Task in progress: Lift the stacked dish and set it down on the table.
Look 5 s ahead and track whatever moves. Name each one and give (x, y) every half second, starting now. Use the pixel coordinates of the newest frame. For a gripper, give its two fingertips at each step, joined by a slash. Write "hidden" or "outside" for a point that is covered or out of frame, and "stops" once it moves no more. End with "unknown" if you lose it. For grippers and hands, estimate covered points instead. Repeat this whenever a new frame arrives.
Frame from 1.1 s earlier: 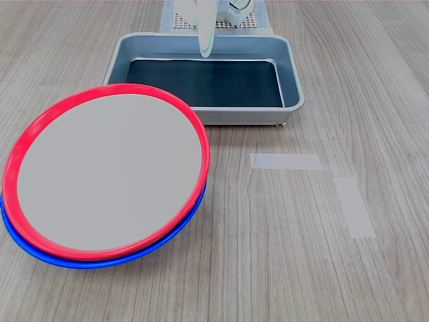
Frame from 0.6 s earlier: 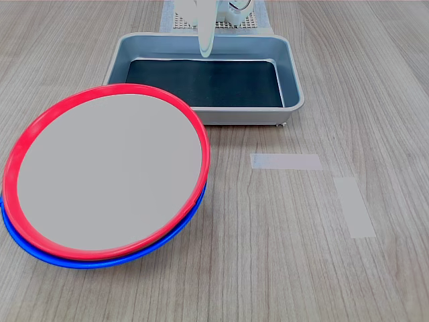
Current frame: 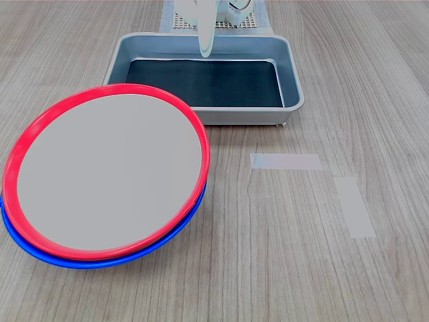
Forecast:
red-rimmed white dish: (107, 172) (107, 172) (107, 172) (107, 172) (107, 173) (104, 182) (107, 161) (103, 175) (95, 180) (184, 109) (332, 170)
white robot gripper: (205, 56)/(204, 50) (178, 66)/(176, 63) (151, 76)/(147, 76) (123, 85)/(118, 89) (131, 105)/(129, 109) (123, 92)/(119, 95) (117, 66)/(111, 64) (120, 112)/(114, 117) (115, 133)/(107, 142) (168, 40)/(165, 44) (257, 106)/(279, 110)

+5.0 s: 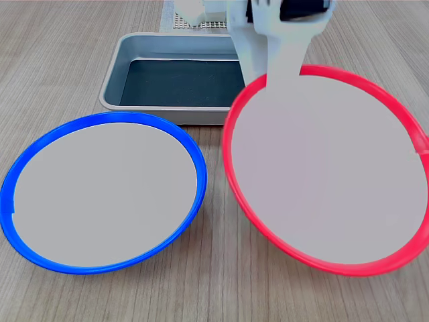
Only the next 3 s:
red-rimmed white dish: (332, 170) (326, 187) (316, 184) stops
white robot gripper: (257, 106)/(279, 110) (255, 130)/(278, 137) (238, 125)/(256, 134) outside (204, 55)/(204, 48) stops

